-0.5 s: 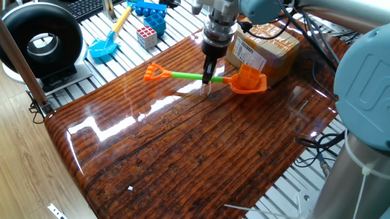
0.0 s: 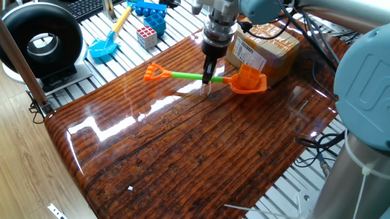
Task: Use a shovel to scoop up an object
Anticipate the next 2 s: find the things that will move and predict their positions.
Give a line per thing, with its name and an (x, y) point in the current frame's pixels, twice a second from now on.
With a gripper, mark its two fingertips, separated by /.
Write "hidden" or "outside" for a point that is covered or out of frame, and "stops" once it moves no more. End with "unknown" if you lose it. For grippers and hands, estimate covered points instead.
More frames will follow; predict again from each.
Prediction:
orange toy shovel with green shaft: (208, 79) (208, 79) (208, 79) (224, 80) (224, 80)
orange building block: (249, 77) (249, 77) (249, 77) (247, 94) (247, 94)
gripper: (203, 83)/(203, 82) (206, 79)/(206, 79) (210, 78)/(211, 77) (215, 76)/(215, 76) (216, 77)/(217, 77)

